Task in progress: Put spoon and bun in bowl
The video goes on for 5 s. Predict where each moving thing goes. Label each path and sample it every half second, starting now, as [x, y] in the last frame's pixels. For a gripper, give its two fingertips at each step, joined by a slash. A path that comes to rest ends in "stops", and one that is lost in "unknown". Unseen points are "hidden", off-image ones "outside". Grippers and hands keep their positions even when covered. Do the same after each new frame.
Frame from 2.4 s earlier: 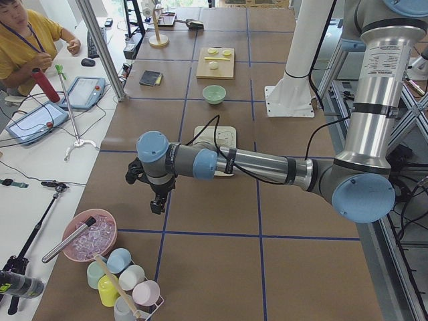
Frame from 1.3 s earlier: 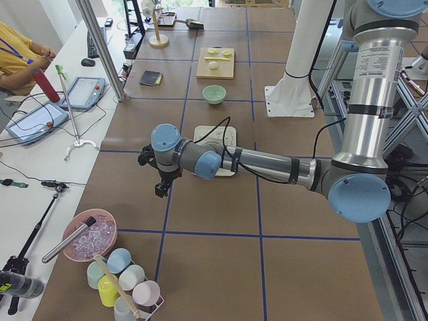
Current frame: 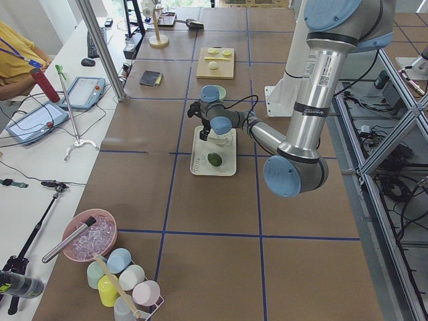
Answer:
white spoon: [216, 139] [216, 139] [216, 139] [216, 137] [217, 121] [218, 106] [219, 94] [215, 95] hidden hidden hidden
robot's left gripper: [205, 140]/[213, 129] [204, 141]/[210, 132] [205, 143]/[210, 136] [207, 141]/[209, 139] [207, 130]/[209, 128] [206, 106]/[207, 104] [213, 93]/[213, 91] [211, 89]/[212, 87] [206, 87]/[207, 84] [201, 95]/[203, 86] [188, 109]/[194, 102]
robot's right gripper: [214, 9]/[214, 4] [215, 9]/[215, 4] [215, 9]/[215, 4] [214, 9]/[214, 4] [214, 9]/[214, 4] [214, 8]/[213, 4] [214, 8]/[213, 5] [214, 9]/[213, 6] [214, 9]/[213, 6] [214, 16]/[213, 13] [213, 38]/[213, 33]

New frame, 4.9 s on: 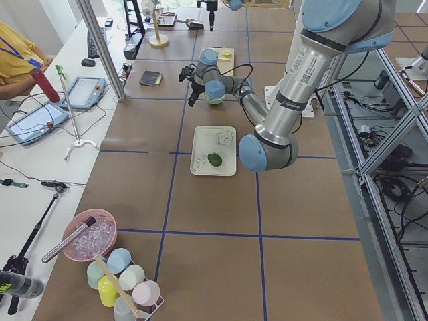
robot's left gripper: [191, 107]/[195, 100] [184, 118]/[190, 111] [183, 121]/[190, 113] [183, 121]/[190, 112] [183, 121]/[191, 112] [183, 121]/[191, 113] [183, 121]/[191, 112] [187, 124]/[195, 115] [188, 125]/[196, 116] [188, 127]/[196, 117] [181, 135]/[191, 126]
robot's right gripper: [213, 33]/[213, 29] [212, 53]/[214, 48] [213, 63]/[214, 58] [214, 69]/[215, 62] [214, 69]/[215, 64] [214, 68]/[214, 66] [212, 68]/[212, 66] [209, 75]/[210, 73] [212, 87]/[214, 85] [210, 89]/[215, 84] [209, 71]/[214, 67]

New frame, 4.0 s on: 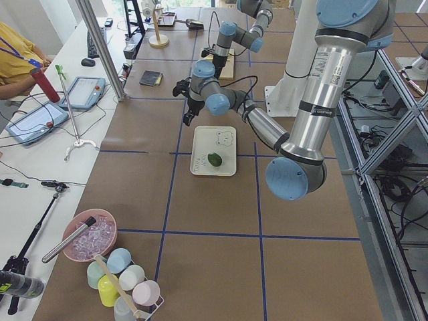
robot's left gripper: [188, 125]/[196, 116] [188, 127]/[196, 117] [180, 136]/[190, 127] [161, 162]/[173, 152] [161, 189]/[175, 175] [160, 204]/[174, 186] [163, 200]/[177, 181] [162, 215]/[173, 193] [171, 226]/[180, 204] [172, 218]/[182, 197] [173, 225]/[183, 203]
robot's right gripper: [212, 87]/[214, 85] [210, 89]/[215, 84] [209, 69]/[214, 65] [208, 43]/[210, 38] [213, 17]/[213, 13] [217, 11]/[216, 6] stops

